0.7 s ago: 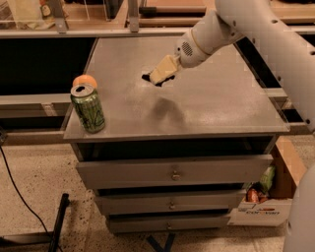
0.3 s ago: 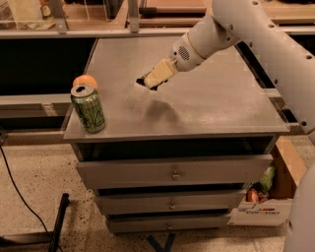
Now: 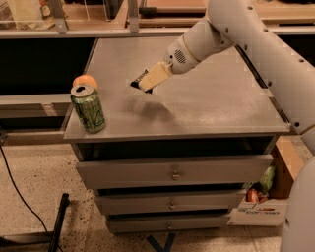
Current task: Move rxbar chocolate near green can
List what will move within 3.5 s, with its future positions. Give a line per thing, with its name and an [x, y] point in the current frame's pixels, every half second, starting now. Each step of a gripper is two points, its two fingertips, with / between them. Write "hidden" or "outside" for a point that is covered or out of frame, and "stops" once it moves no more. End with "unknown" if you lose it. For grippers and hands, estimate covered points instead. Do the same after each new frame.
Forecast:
black rxbar chocolate bar: [146, 82] [140, 84] [136, 88] [132, 93] [127, 95] [121, 96] [120, 96] [117, 110]
robot gripper: [142, 89]/[142, 84] [136, 92]/[136, 86] [132, 96]/[132, 90] [130, 101]/[130, 95] [125, 104]/[125, 98] [119, 106]/[119, 100] [118, 107]/[118, 100] [120, 112]/[122, 84]

